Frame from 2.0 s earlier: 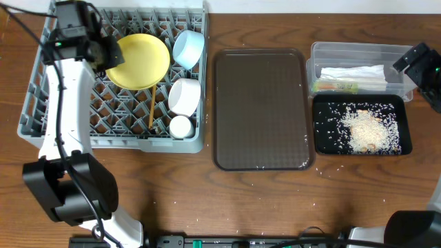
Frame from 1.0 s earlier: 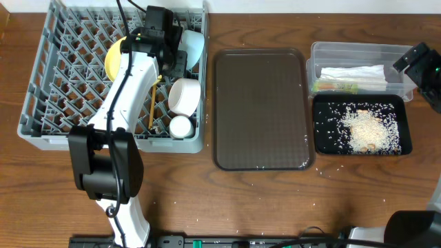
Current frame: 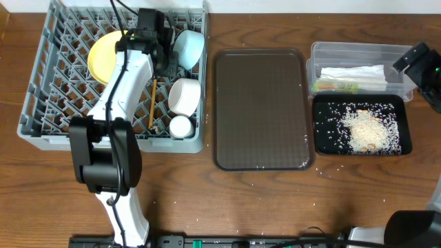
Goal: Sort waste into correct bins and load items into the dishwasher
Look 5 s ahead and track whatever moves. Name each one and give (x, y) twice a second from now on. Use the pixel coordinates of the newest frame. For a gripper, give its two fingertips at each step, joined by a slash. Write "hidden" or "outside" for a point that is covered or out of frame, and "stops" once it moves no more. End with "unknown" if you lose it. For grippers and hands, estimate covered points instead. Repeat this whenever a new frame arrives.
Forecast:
yellow plate: (120, 59) (120, 59) (121, 59) (125, 56) (132, 54) (139, 52) (147, 50) stops
robot's left gripper: (163, 67)/(164, 67) (139, 55)/(141, 55) (146, 65)/(147, 65) (156, 69)/(157, 69) (151, 75)/(152, 75) (160, 66)/(162, 66) (174, 57)/(184, 58) (160, 88)/(186, 90) (104, 116)/(148, 119) (101, 120)/(147, 123) (79, 117)/(128, 113)

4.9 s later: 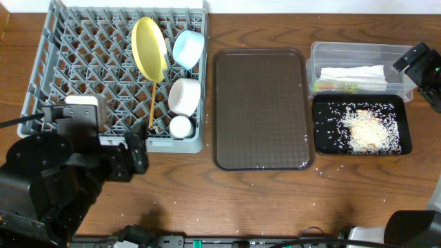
robot's left gripper: (94, 123)/(142, 124) (56, 126)/(101, 114) (97, 142)/(135, 137) (105, 147)/(139, 142) stops
robot's right gripper: (400, 62)/(427, 91) (400, 62)/(427, 91) (400, 62)/(427, 91) (400, 62)/(427, 91) (400, 62)/(427, 91) (400, 62)/(427, 91) (400, 62)/(427, 91) (372, 58)/(404, 82) (324, 57)/(368, 59) (305, 142)/(341, 135) (309, 146)/(346, 138)

